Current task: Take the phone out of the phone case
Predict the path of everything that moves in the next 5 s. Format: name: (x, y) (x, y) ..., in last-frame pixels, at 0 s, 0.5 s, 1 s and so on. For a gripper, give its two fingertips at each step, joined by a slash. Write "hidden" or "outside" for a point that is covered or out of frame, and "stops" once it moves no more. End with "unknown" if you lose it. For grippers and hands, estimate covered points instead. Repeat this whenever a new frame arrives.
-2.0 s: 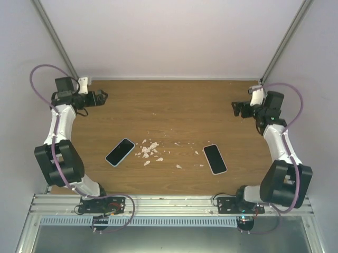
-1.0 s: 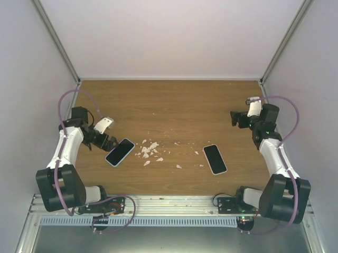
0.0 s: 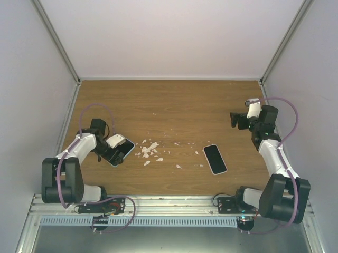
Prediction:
black phone with purple edges: (120, 152) (120, 152) (127, 151) (133, 150) (140, 137) (152, 105) (157, 96) (160, 93) (162, 90) (166, 89) (170, 88)
light blue phone case: (120, 152) (120, 152) (127, 151) (133, 150) (140, 137) (152, 105) (157, 96) (160, 93) (162, 90) (166, 89) (170, 88)
robot's left gripper: (109, 152)/(122, 162) (110, 152)/(123, 162) (114, 151)/(126, 161) (125, 148)/(135, 157) (132, 135)/(143, 144) (143, 104)/(155, 114) (146, 97)/(159, 107) (149, 94)/(162, 104) (150, 92)/(164, 101) (155, 91)/(169, 101) (155, 89)/(171, 101)
robot's right gripper: (231, 114)/(250, 112) (231, 114)/(250, 112) (231, 114)/(250, 112) (230, 113)/(249, 111) (227, 105)/(244, 104) (217, 92)/(231, 93) (194, 85)/(206, 84) (177, 83)/(187, 82) (169, 87)/(175, 87) (166, 88)/(169, 88) (169, 88)/(170, 88)

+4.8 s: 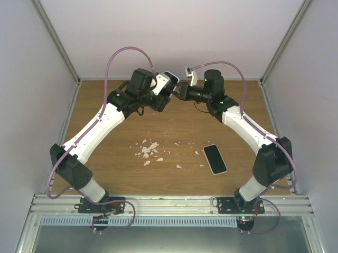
black phone with purple edges: (167, 88) (176, 89) (182, 95) (184, 105) (181, 114) (179, 111) (176, 108) (175, 105) (179, 102) (183, 99) (184, 97)
light blue phone case: (167, 88) (176, 89) (182, 95) (184, 105) (181, 114) (179, 111) (176, 108) (175, 105) (179, 102) (183, 99) (184, 97)
robot's left gripper: (156, 90)/(169, 100) (155, 92)/(172, 106) (161, 99)/(171, 113) (168, 108)/(171, 118) (174, 113)/(176, 121) (175, 113)/(175, 115) (170, 108)/(171, 109) (170, 107)/(171, 108) (167, 106)/(170, 109) (164, 109)/(167, 114) (166, 110)/(168, 115)
robot's right gripper: (168, 88)/(169, 88) (180, 86)/(181, 86) (187, 92)/(187, 92) (188, 103)/(187, 102) (184, 111)/(184, 109) (184, 110)/(183, 108) (182, 106)/(182, 102) (177, 104)/(177, 103) (181, 100)/(181, 99) (187, 95)/(187, 94) (187, 94)/(187, 94)

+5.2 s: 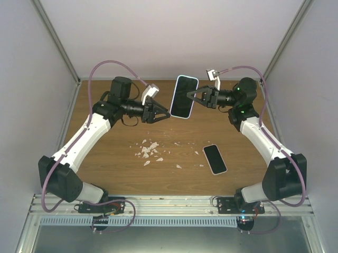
black phone with purple edges: (184, 97) (186, 94) (185, 98) (186, 96) (186, 96) (187, 96) (187, 95) (187, 98) (186, 102) (183, 104) (181, 107)
light blue phone case: (184, 97) (186, 94) (185, 98) (186, 96) (186, 96) (187, 96) (187, 95) (187, 98) (186, 102) (183, 104) (181, 107)
robot's left gripper: (167, 111)/(170, 116) (167, 109)/(170, 113) (166, 109)/(170, 112) (168, 110)/(169, 115) (168, 110)/(171, 114) (168, 109)/(171, 112) (168, 108)/(171, 111) (169, 110)/(172, 113) (169, 114)/(171, 117) (169, 108)/(172, 113) (173, 107)/(174, 112)
robot's right gripper: (187, 94)/(187, 94) (189, 92)/(188, 92) (188, 96)/(188, 95) (189, 94)/(189, 93) (190, 94)/(189, 93) (189, 93)/(189, 93) (190, 93)/(190, 93) (190, 96)/(190, 95) (189, 101)/(188, 100) (186, 104)/(185, 103) (184, 106)/(184, 105)

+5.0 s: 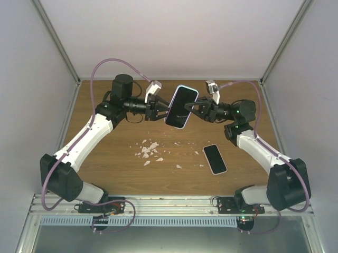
black phone with purple edges: (181, 107) (178, 110) (177, 112) (177, 109) (169, 106) (162, 103) (158, 104) (158, 105) stops
light blue phone case: (181, 107) (178, 110) (177, 112) (177, 110) (169, 107) (162, 104) (158, 105) (158, 106) stops
robot's left gripper: (173, 107)/(174, 112) (174, 111)/(175, 115) (175, 116)/(175, 118) (175, 113)/(175, 114) (166, 109)/(167, 109) (158, 107)/(158, 106) (156, 108)/(156, 107) stops
robot's right gripper: (184, 107)/(183, 106) (180, 111)/(179, 109) (179, 111)/(178, 110) (180, 108)/(178, 105) (187, 98)/(191, 93) (173, 105)/(181, 93) (161, 113)/(168, 100) (158, 113)/(164, 101) (157, 117)/(162, 104) (158, 119)/(163, 106) (158, 115)/(162, 106)

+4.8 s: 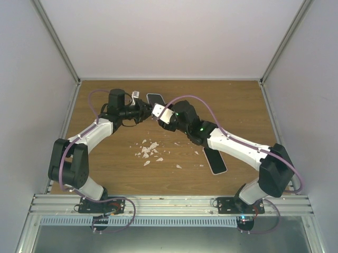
black phone with purple edges: (158, 106) (159, 108) (158, 108) (159, 108) (161, 105) (173, 96) (178, 93) (179, 94) (180, 96) stops
light blue phone case: (158, 108) (158, 109) (158, 109) (158, 109) (156, 111) (157, 114) (160, 117) (158, 119) (156, 125) (154, 131) (153, 132)
robot's left gripper: (156, 110)/(157, 108) (157, 112)/(157, 110) (156, 112)/(157, 111) (157, 112)/(157, 111) (155, 115)/(156, 113) (154, 118)/(155, 117) (157, 123)/(158, 122) (155, 124)/(156, 123) (155, 130)/(156, 129) (151, 135)/(153, 134) (143, 133)/(154, 130)
robot's right gripper: (158, 116)/(163, 105) (158, 116)/(160, 109) (158, 114)/(160, 109) (160, 112)/(160, 110) (162, 108)/(163, 107) (175, 97)/(175, 96) (181, 96)/(182, 94) (182, 98)/(183, 97) stops

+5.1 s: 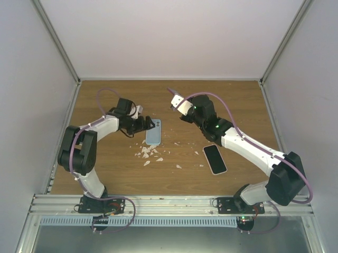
black phone with purple edges: (180, 97) (178, 88) (182, 74) (184, 66) (181, 67) (178, 69) (172, 69) (166, 69) (160, 72) (166, 86) (171, 100)
robot's left gripper: (140, 130)/(154, 126) (142, 95)/(155, 92) (148, 80)/(156, 76) (157, 75)/(161, 70) (167, 74)/(170, 69) (170, 76)/(172, 71) (174, 77)/(175, 75) (170, 76)/(171, 75) (156, 75)/(157, 74) (158, 93)/(158, 93) (168, 104)/(168, 104)
robot's right gripper: (182, 100)/(183, 99) (181, 92)/(182, 90) (186, 80)/(187, 78) (186, 78)/(186, 77) (181, 81)/(181, 80) (179, 82)/(179, 81) (176, 85)/(177, 84) (176, 90)/(180, 81) (174, 93)/(184, 72) (181, 102)/(194, 81) (182, 106)/(188, 97)

